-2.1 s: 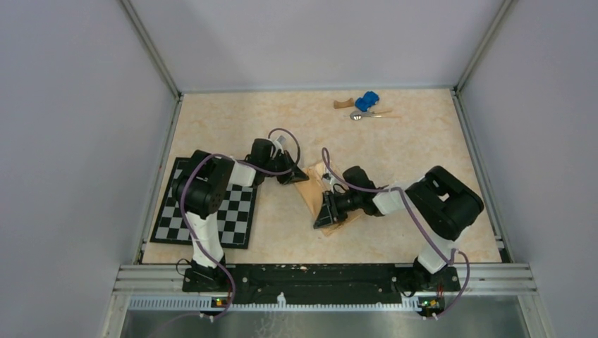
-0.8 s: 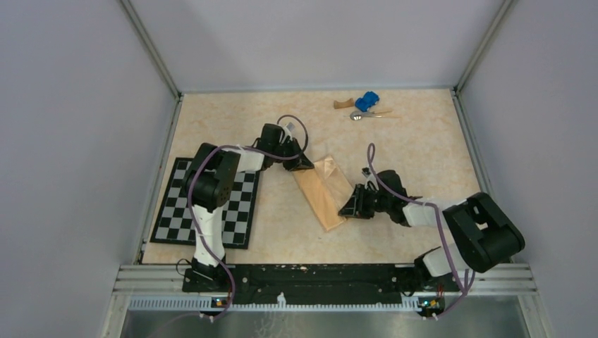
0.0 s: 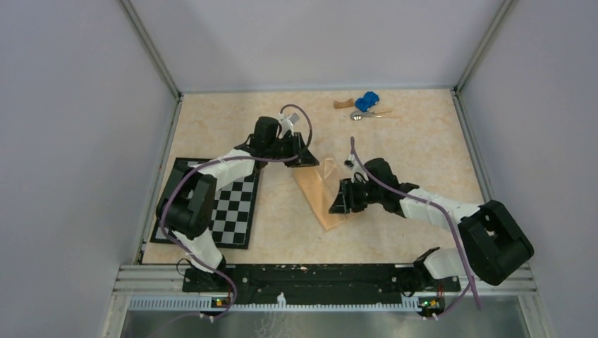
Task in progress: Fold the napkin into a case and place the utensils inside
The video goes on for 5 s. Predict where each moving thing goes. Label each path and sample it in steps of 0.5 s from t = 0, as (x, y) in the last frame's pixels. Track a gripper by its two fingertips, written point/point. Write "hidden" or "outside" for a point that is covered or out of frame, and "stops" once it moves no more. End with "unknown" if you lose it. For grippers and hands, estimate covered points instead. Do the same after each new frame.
peach napkin: (324, 191) (332, 193) (330, 189) (328, 191) (326, 196) (324, 201) stops
robot's left gripper: (315, 163)/(318, 162) (312, 185)/(313, 185) (314, 183)/(314, 183) (310, 166)/(319, 165) (307, 208)/(327, 212) (340, 222)/(364, 226) (340, 225)/(353, 228) (338, 227)/(338, 227) stops
robot's right gripper: (329, 210)/(336, 209) (312, 218)/(316, 217) (325, 226)/(330, 224) (337, 210)/(341, 211) (338, 201)/(350, 202) (386, 200)/(401, 210) (384, 197)/(399, 206) (371, 199)/(386, 207) (348, 199)/(358, 207) (343, 198)/(350, 204) (344, 195)/(347, 197)

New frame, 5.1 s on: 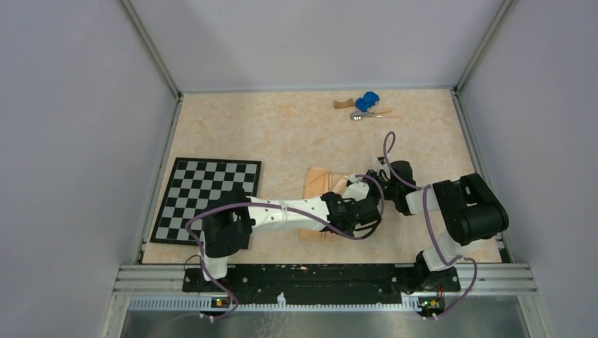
peach napkin: (326, 204) (326, 203) (329, 203) (332, 203) (329, 203) (326, 202) (323, 202) (319, 202) stops
robot's left gripper: (341, 227)/(341, 227) (337, 225)/(352, 231) (308, 192)/(326, 193) (323, 194)/(327, 193) (329, 193)/(331, 193) (315, 190)/(324, 186) (298, 191)/(305, 188) (304, 194)/(305, 194) (304, 194)/(304, 194) (294, 198)/(306, 194) (300, 210)/(311, 208)
robot's right gripper: (344, 194)/(346, 197) (343, 192)/(343, 192) (345, 189)/(345, 189) (346, 187)/(346, 187) (332, 186)/(332, 186) (330, 181)/(330, 181) (329, 183)/(329, 183) (313, 190)/(313, 190) (306, 194)/(306, 194) stops

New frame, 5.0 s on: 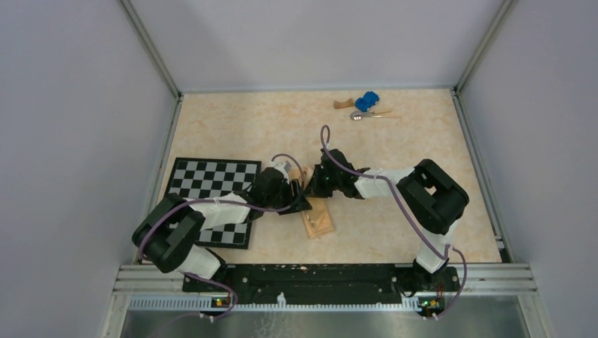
peach napkin: (314, 202) (313, 202) (313, 202) (313, 202) (316, 204) (322, 206) (322, 206) (323, 207) (323, 208) stops
robot's left gripper: (300, 209)/(311, 207) (305, 204)/(306, 204) (306, 204)/(306, 204) (306, 204)/(306, 204) (308, 206)/(308, 206) (303, 211)/(320, 207) (300, 178)/(306, 178) (299, 180)/(307, 183) (299, 181)/(304, 183) stops
robot's right gripper: (303, 194)/(303, 194) (301, 193)/(309, 195) (311, 178)/(325, 181) (315, 175)/(325, 178) (317, 176)/(317, 176) (315, 176)/(315, 176) (315, 179)/(315, 179) (315, 179)/(315, 179) (315, 179)/(315, 180) (306, 189)/(306, 189) (303, 188)/(306, 189)

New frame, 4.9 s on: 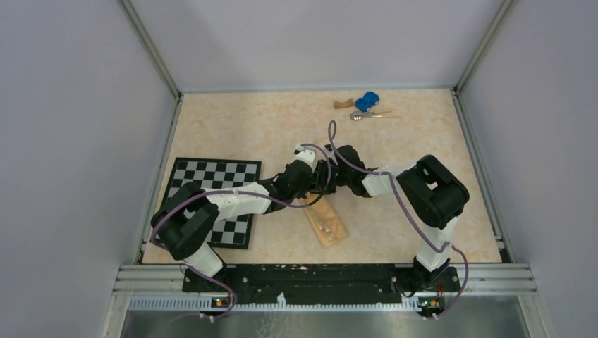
robot's right gripper: (302, 189)/(305, 190) (304, 187)/(310, 188) (306, 188)/(313, 189) (308, 187)/(308, 187) (301, 191)/(301, 191) (308, 183)/(313, 185) (304, 189)/(304, 189) (308, 188)/(313, 189) (314, 188)/(316, 189) (307, 191)/(310, 192) (309, 189)/(310, 189)

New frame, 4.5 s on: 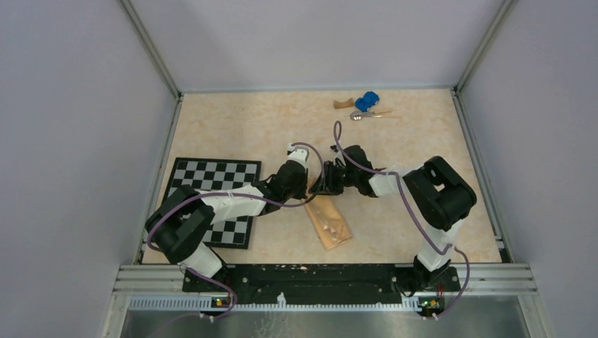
peach napkin: (326, 214) (326, 214) (325, 213) (324, 211) (328, 206) (333, 201) (331, 202) (317, 213) stops
robot's left gripper: (305, 186)/(305, 186) (306, 187)/(306, 187) (304, 184)/(305, 184) (287, 185)/(296, 184) (298, 192)/(302, 191) (294, 191)/(302, 190) (301, 181)/(305, 180) (299, 182)/(306, 181) (291, 188)/(300, 187) (287, 187)/(293, 186) (292, 184)/(297, 183)
robot's right gripper: (310, 191)/(313, 192) (307, 188)/(308, 188) (301, 187)/(303, 188) (312, 185)/(314, 185) (303, 184)/(303, 185) (310, 184)/(312, 184) (308, 188)/(309, 188) (315, 185)/(317, 186) (318, 191)/(322, 192) (308, 186)/(309, 187) (304, 183)/(306, 184)

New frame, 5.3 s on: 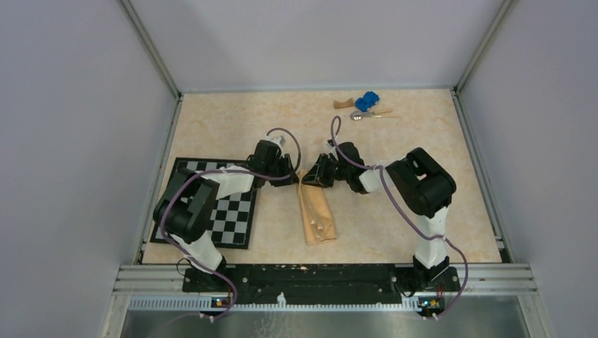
peach napkin: (317, 208) (316, 206) (309, 208) (311, 208) (318, 205) (333, 197) (330, 196) stops
robot's left gripper: (294, 182)/(299, 181) (290, 170)/(297, 169) (296, 174)/(302, 174) (291, 180)/(298, 179) (304, 191)/(307, 190) (295, 193)/(301, 192) (306, 185)/(311, 184) (300, 200)/(309, 197) (312, 212)/(319, 208) (312, 214)/(318, 209) (319, 214)/(322, 211)
robot's right gripper: (300, 181)/(302, 182) (305, 181)/(306, 182) (301, 179)/(302, 180) (307, 180)/(309, 181) (302, 177)/(302, 178) (313, 180)/(319, 182) (346, 200)/(352, 201) (337, 196)/(348, 194) (328, 207)/(337, 201) (327, 210)/(336, 203) (331, 204)/(331, 204)

